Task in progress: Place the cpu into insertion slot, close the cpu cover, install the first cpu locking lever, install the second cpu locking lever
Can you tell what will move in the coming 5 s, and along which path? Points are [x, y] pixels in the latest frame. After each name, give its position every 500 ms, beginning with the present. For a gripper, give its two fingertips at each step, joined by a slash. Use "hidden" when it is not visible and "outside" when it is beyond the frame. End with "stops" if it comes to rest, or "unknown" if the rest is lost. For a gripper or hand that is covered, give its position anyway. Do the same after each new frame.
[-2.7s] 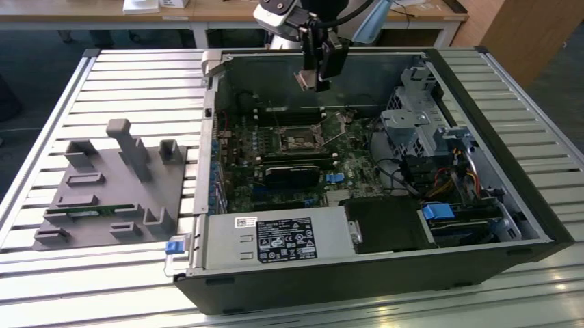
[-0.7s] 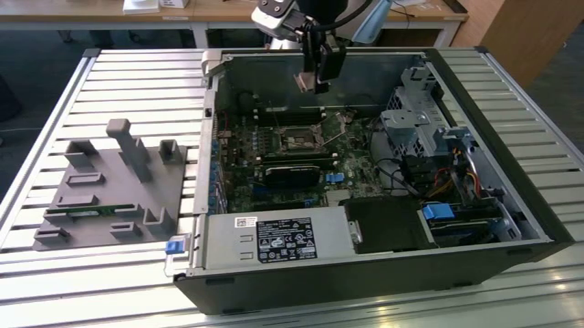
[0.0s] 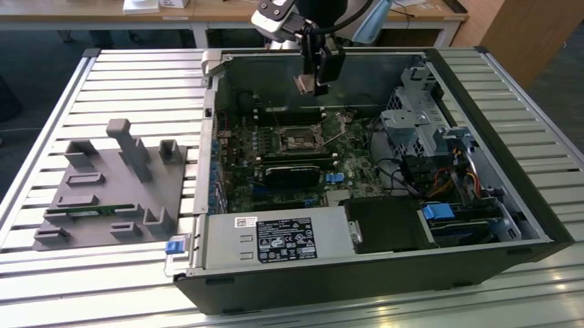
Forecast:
square silver CPU: [308, 84] [308, 86] [308, 88] [307, 91] [307, 94] [306, 97] [305, 99] stops
gripper: [318, 104]/[309, 86] [318, 106]/[309, 88] [316, 107]/[308, 89] [315, 111]/[308, 93] [314, 114]/[308, 97] [313, 117]/[308, 100] [313, 120]/[307, 102] stops

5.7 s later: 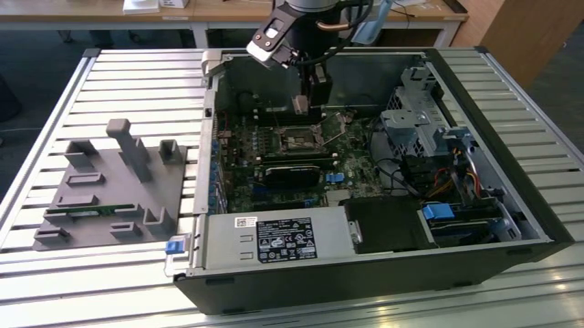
square silver CPU: [305, 104] [305, 105] [304, 107] [304, 109] [303, 111] [303, 112] [303, 113] [302, 115] [301, 118] [301, 121] [300, 123]
gripper: [312, 123]/[307, 106] [312, 124]/[307, 107] [312, 126]/[307, 108] [311, 127]/[306, 110] [310, 129]/[305, 112] [310, 130]/[305, 113] [310, 131]/[305, 114] [310, 133]/[305, 116] [309, 136]/[304, 119] [309, 139]/[304, 122] [308, 140]/[304, 124]

